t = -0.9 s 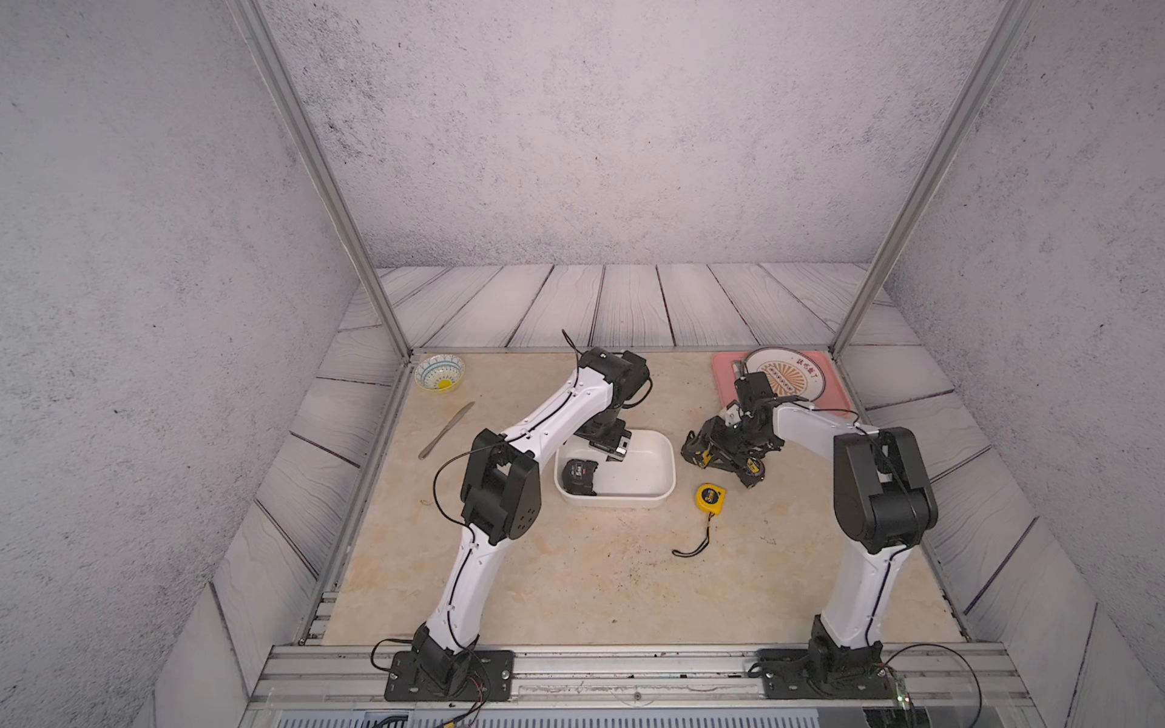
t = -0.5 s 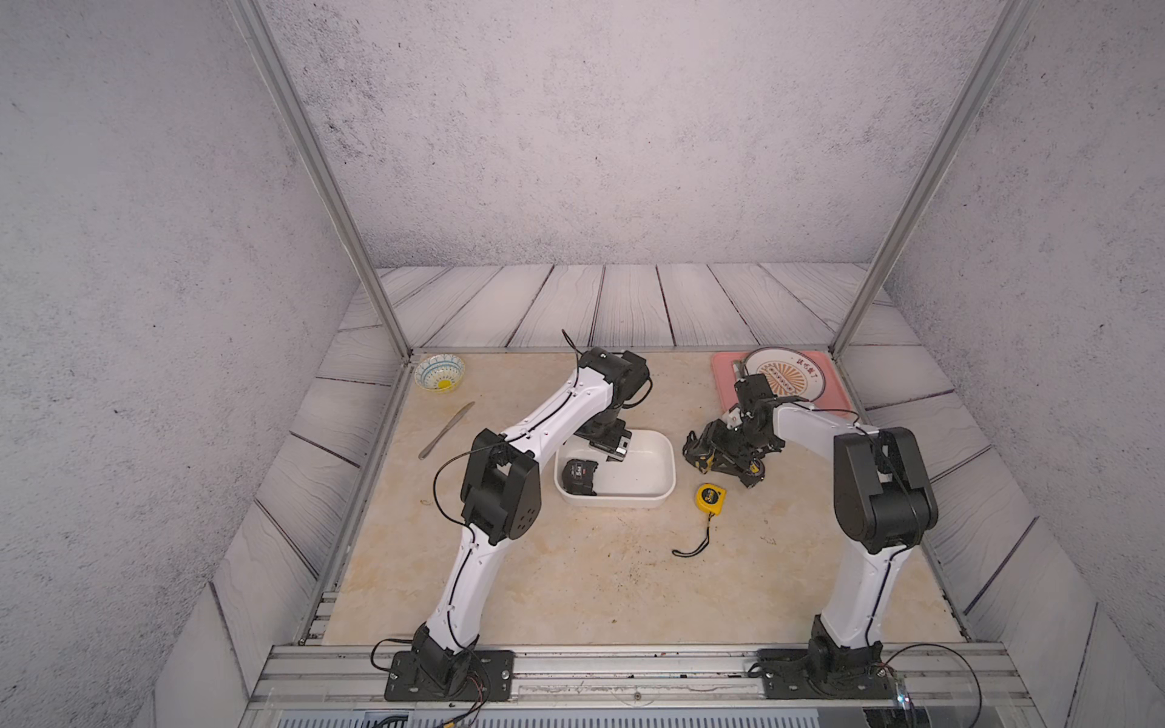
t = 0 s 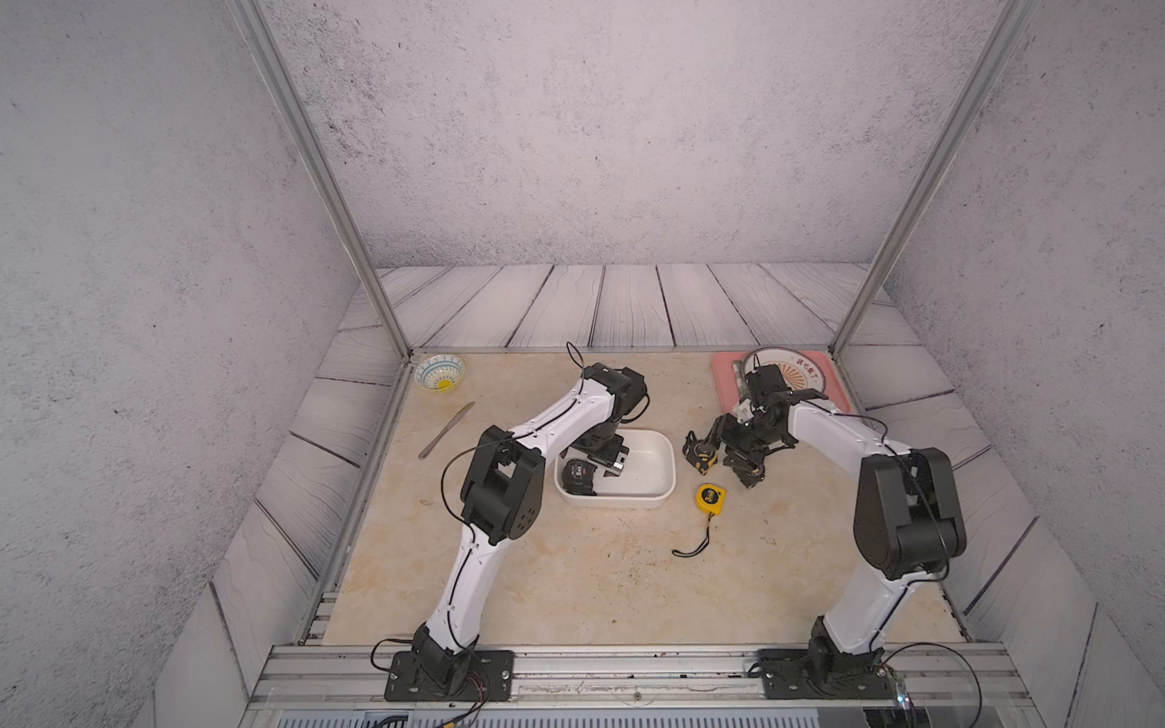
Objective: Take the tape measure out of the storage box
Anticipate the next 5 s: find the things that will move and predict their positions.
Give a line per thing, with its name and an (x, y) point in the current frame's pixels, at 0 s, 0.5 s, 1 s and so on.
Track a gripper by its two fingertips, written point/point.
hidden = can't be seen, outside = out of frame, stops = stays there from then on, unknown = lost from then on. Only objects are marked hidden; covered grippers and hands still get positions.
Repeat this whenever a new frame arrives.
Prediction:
black tape measure: (579, 477) (579, 477) (579, 477) (581, 479) (581, 479) (581, 479) (589, 458) (606, 431) (640, 416) (650, 414) (656, 416)
robot's left gripper: (565, 456)/(606, 474) (568, 458)/(607, 475) (564, 463)/(603, 481) (570, 464)/(600, 478) (568, 462)/(600, 477) (570, 467)/(599, 480) (578, 450)/(604, 461) (588, 411)/(618, 414) (625, 413)/(654, 400) (638, 412)/(664, 396) (643, 420)/(668, 400)
robot's right gripper: (701, 448)/(723, 463) (705, 442)/(728, 457) (705, 444)/(728, 458) (706, 444)/(728, 458) (705, 443)/(728, 458) (706, 443)/(728, 458) (705, 443)/(728, 457) (700, 430)/(720, 443) (669, 413)/(688, 422) (659, 415)/(679, 421) (657, 410)/(674, 414)

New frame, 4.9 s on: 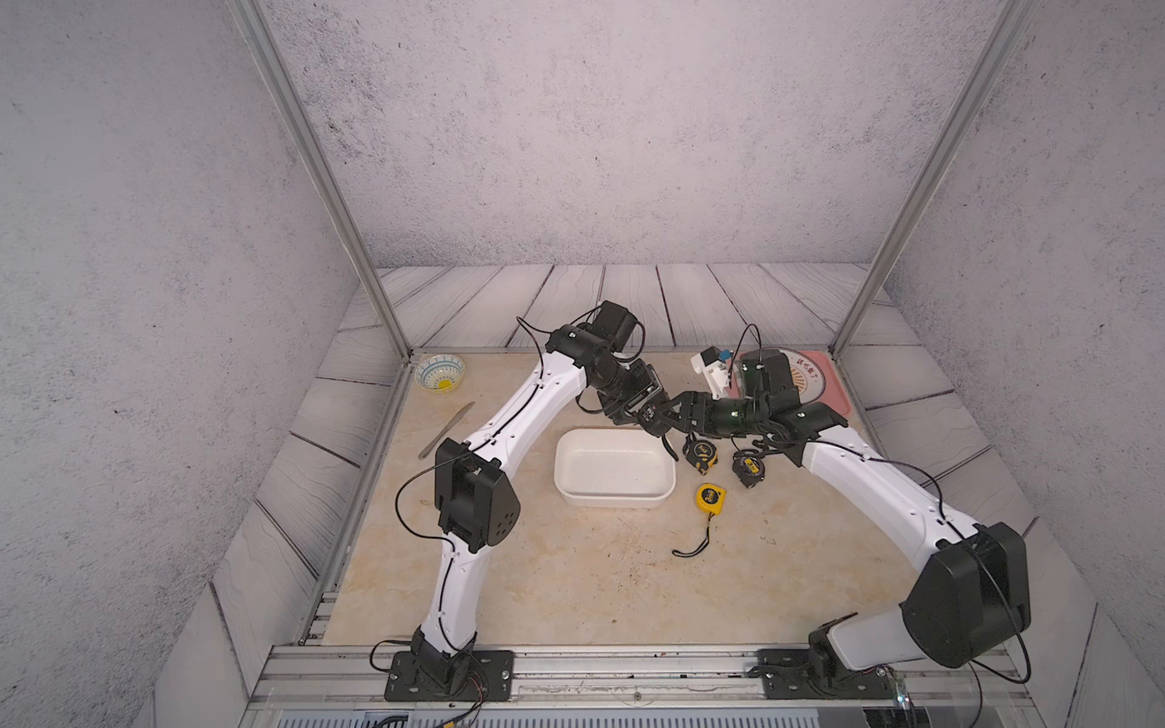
black tape measure: (655, 417) (659, 413) (663, 411) (669, 412) (694, 420) (740, 484) (738, 509) (740, 520) (744, 525) stops
robot's left gripper: (643, 418)/(668, 400) (648, 417)/(671, 396) (651, 416)/(672, 393) (651, 415)/(677, 388) (640, 408)/(670, 373) (585, 414)/(628, 399) (560, 415)/(606, 413) (556, 414)/(602, 413) (557, 415)/(603, 413) (545, 413)/(590, 412) (465, 443)/(510, 449)
robot's right gripper: (654, 413)/(673, 418) (657, 407)/(674, 411) (654, 405)/(668, 409) (656, 403)/(670, 407) (694, 414)/(708, 419) (743, 476)/(756, 489) (736, 507)/(747, 523) (736, 507)/(747, 523) (736, 506)/(764, 544) (784, 463)/(823, 499) (791, 463)/(837, 479)

